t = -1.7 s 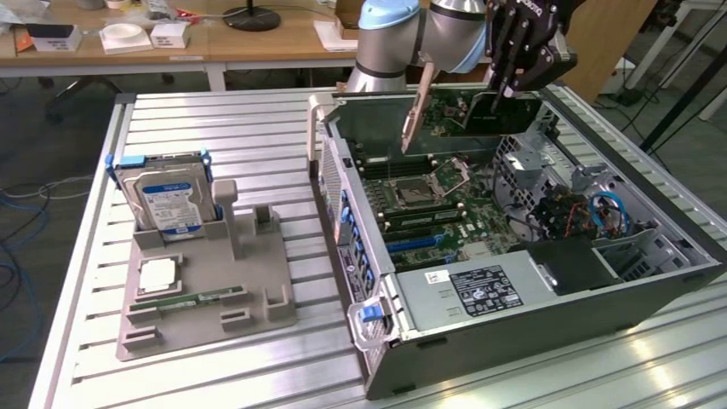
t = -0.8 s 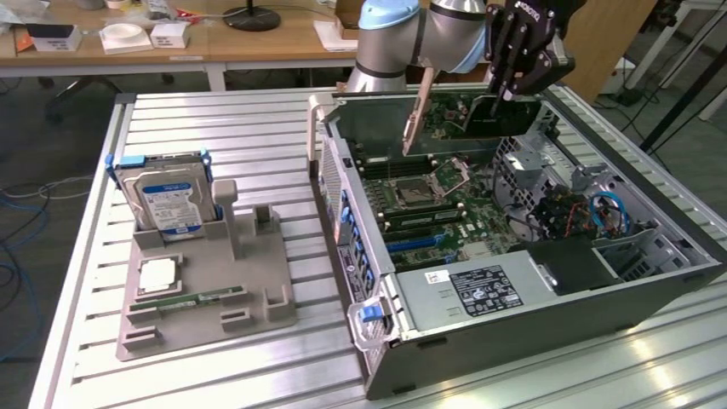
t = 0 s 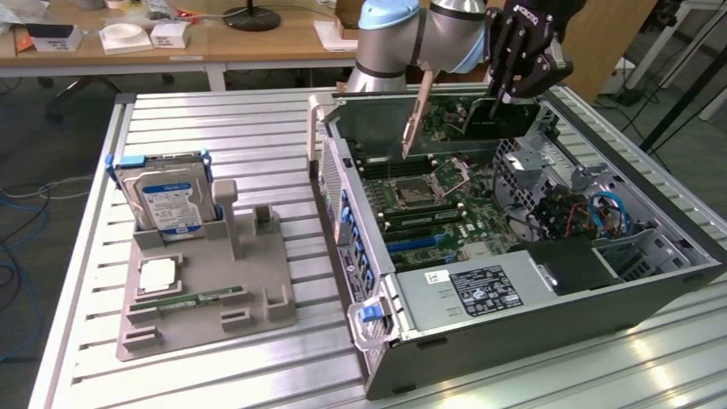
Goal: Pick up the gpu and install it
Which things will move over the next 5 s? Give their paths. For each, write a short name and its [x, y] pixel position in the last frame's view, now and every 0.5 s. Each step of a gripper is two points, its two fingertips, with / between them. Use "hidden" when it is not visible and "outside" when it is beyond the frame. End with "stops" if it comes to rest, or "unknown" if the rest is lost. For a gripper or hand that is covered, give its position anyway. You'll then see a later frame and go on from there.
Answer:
graphics card: [469, 117] [468, 121] [467, 124] [466, 127] [466, 128] [466, 129] [465, 131] [464, 135] stops
gripper: [489, 108]/[495, 116] [489, 111]/[495, 119] [488, 114]/[494, 122] [487, 118]/[492, 126] [486, 119]/[492, 127] [486, 119]/[492, 128] [486, 121]/[491, 130] [485, 125]/[490, 133] stops

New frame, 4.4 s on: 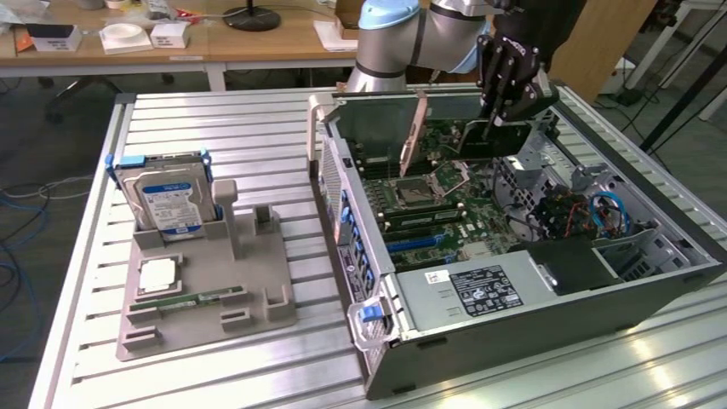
graphics card: [462, 139] [462, 139] [462, 140] [461, 142] [460, 145] [459, 148] [458, 151] [456, 154] [454, 157] [452, 161] [451, 164]
gripper: [483, 129]/[489, 137] [483, 129]/[489, 138] [483, 129]/[489, 138] [483, 130]/[489, 138] [482, 132]/[488, 141] [481, 136]/[486, 145] [479, 140]/[484, 148] [477, 144]/[482, 152] [475, 147]/[480, 156] [474, 150]/[479, 159] [472, 154]/[477, 162]

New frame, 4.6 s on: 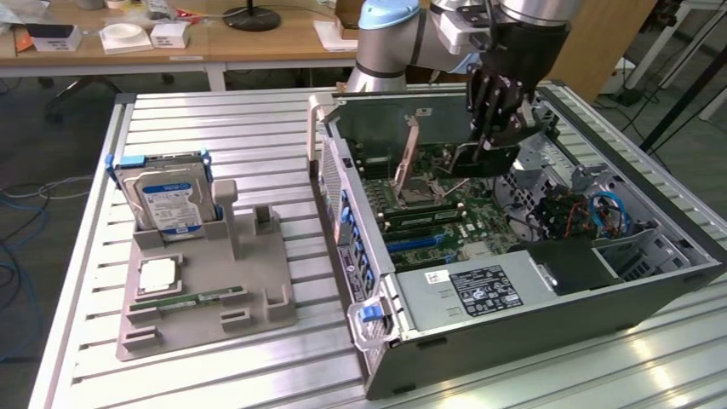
graphics card: [452, 161] [451, 165] [449, 168] [447, 172] [446, 175] [445, 179] [443, 182] [442, 185] [442, 186] [441, 190] [439, 193]
gripper: [473, 151]/[479, 159] [472, 154]/[477, 163] [470, 158]/[475, 166] [468, 161]/[473, 170] [467, 165]/[472, 173] [465, 168]/[470, 176] [464, 172]/[469, 180] [463, 174]/[467, 183] [463, 175]/[467, 183] [462, 177]/[467, 186] [462, 182]/[466, 190]

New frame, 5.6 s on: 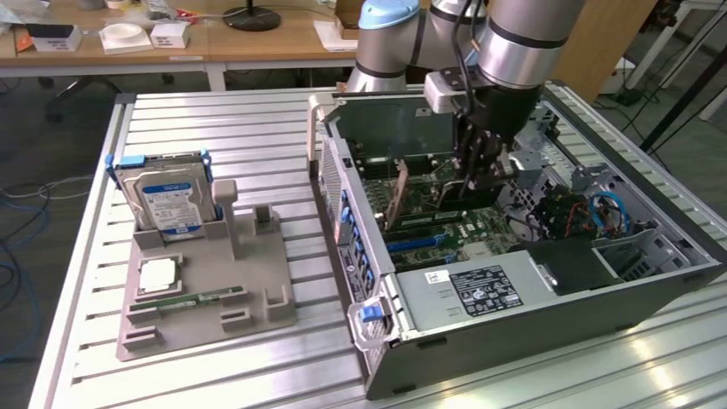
graphics card: [438, 198] [438, 199] [437, 199] [437, 200] [436, 201] [434, 204] [432, 206] [429, 209] [427, 211] [424, 214] [420, 217]
gripper: [460, 187]/[465, 195] [460, 189]/[464, 198] [458, 190]/[463, 198] [458, 190]/[463, 198] [458, 190]/[462, 199] [456, 192]/[460, 200] [450, 195]/[454, 203] [447, 197]/[452, 205] [446, 198]/[451, 206] [442, 202]/[447, 211] [438, 206]/[442, 214]

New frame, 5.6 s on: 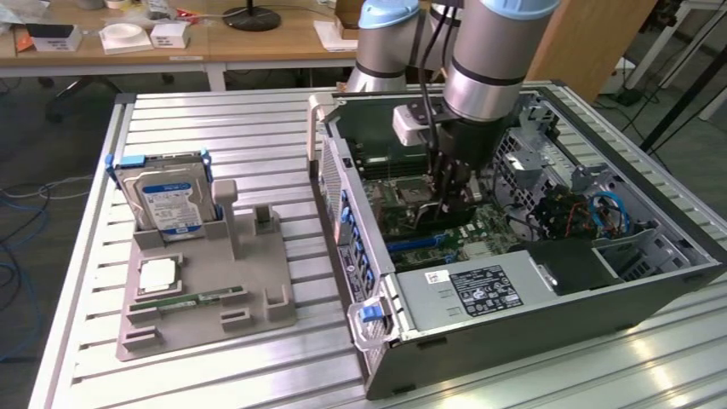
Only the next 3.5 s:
gripper: [436, 208]/[440, 217] [431, 212]/[435, 221] [428, 214]/[432, 222] [427, 215]/[431, 224] stops

